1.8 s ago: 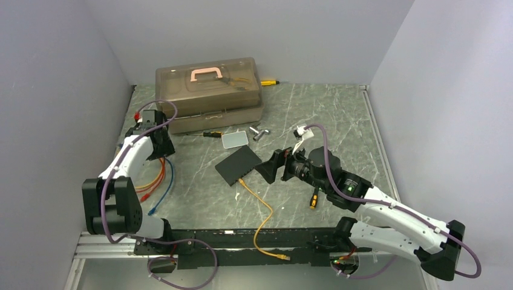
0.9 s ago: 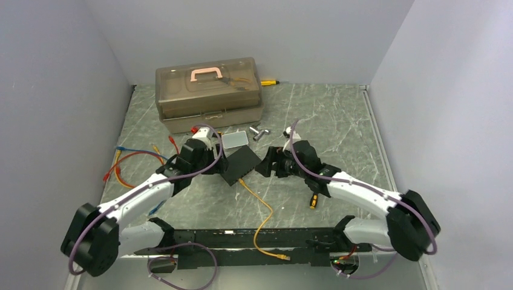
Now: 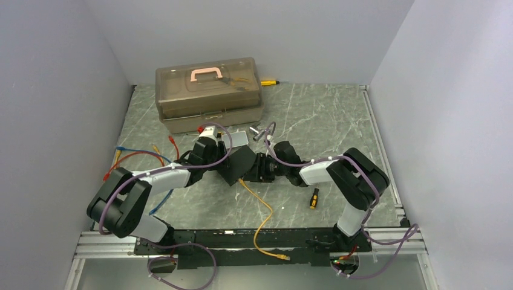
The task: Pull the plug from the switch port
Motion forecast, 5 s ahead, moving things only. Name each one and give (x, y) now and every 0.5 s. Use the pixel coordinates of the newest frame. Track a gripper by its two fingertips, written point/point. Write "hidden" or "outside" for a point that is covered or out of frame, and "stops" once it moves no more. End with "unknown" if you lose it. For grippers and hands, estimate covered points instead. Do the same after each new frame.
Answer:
robot's left gripper: (218, 160)/(230, 159) (220, 160)/(230, 159) (221, 161)/(229, 160) (221, 162)/(229, 161) (221, 164)/(228, 162) (221, 164)/(228, 163) (221, 164)/(228, 163) (222, 164)/(227, 163) (218, 166)/(233, 165) (214, 173)/(235, 176) (213, 178)/(234, 184)

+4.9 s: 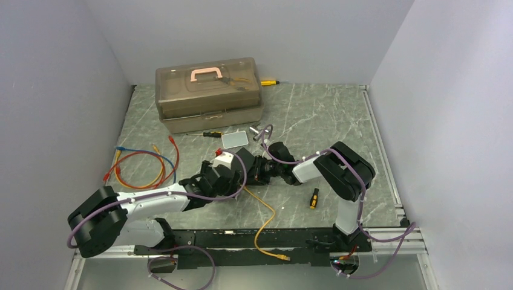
robot's left gripper: (213, 178)/(234, 184) (215, 178)/(235, 185) (214, 180)/(234, 185) (214, 180)/(234, 185) (212, 171)/(234, 175) (203, 161)/(222, 158) (211, 161)/(228, 158) (216, 165)/(229, 163) (209, 171)/(223, 168) (219, 162)/(231, 161) (219, 169)/(229, 169)
robot's right gripper: (241, 182)/(243, 182) (241, 182)/(243, 182) (241, 182)/(242, 182) (242, 183)/(242, 183) (248, 180)/(251, 181) (255, 176)/(262, 178) (256, 173)/(263, 175) (255, 170)/(259, 171) (250, 168)/(256, 169) (244, 182)/(250, 183) (241, 184)/(246, 185)

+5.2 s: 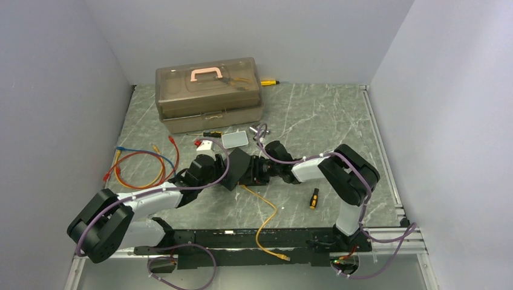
yellow ethernet cable: (265, 221) (265, 221) (265, 221) (265, 221) (264, 221) (263, 221) (263, 221) (263, 224) (263, 226) (263, 229) (264, 232)
robot's left gripper: (218, 169)/(227, 169) (222, 167)/(229, 167) (224, 167)/(230, 166) (225, 167)/(231, 166) (219, 170)/(234, 169) (211, 179)/(231, 181) (210, 181)/(231, 186) (211, 180)/(232, 184) (212, 180)/(233, 183) (212, 179)/(233, 182) (207, 171)/(230, 171)

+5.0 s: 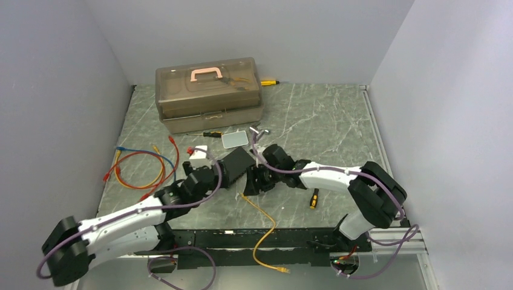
yellow ethernet cable: (264, 232) (264, 232) (264, 232) (263, 221) (261, 207) (260, 194) (228, 173) (170, 147) (156, 167) (147, 169) (145, 167)
robot's left gripper: (205, 172)/(228, 171) (187, 181)/(207, 174) (182, 184)/(202, 177) (205, 166)/(222, 168) (240, 163)/(250, 180) (250, 165)/(257, 181) (246, 162)/(246, 162) (142, 118)/(142, 118) (124, 152)/(126, 151) (127, 139)/(148, 122) (197, 182)/(215, 175)
robot's right gripper: (245, 193)/(254, 189) (244, 199)/(252, 193) (246, 194)/(247, 193) (253, 163)/(254, 163) (248, 149)/(248, 149) (241, 152)/(242, 151) (239, 156)/(248, 149) (252, 152)/(267, 143) (252, 161)/(268, 153) (250, 160)/(267, 154) (246, 157)/(263, 153)

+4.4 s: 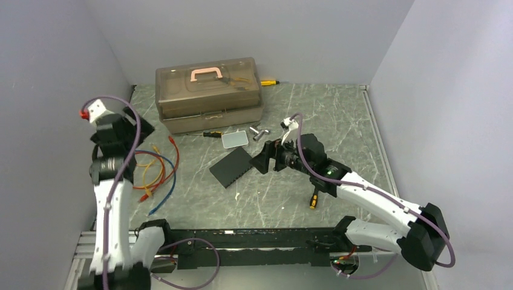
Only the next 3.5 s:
black network switch: (233, 167) (233, 167) (233, 167) (234, 167) (240, 168) (243, 167) stops
robot's left gripper: (126, 140)/(146, 123) (197, 182)/(215, 175) (206, 176)/(223, 169) (210, 177)/(225, 171) (219, 170)/(229, 168) (222, 166)/(233, 165) (224, 161)/(235, 161) (221, 158)/(238, 157)
robot's right gripper: (250, 160)/(267, 154) (246, 157)/(263, 153) (246, 159)/(262, 156) (245, 160)/(255, 158) (253, 168)/(260, 167) (256, 170)/(263, 170) (257, 170)/(264, 170) (254, 170)/(268, 170)

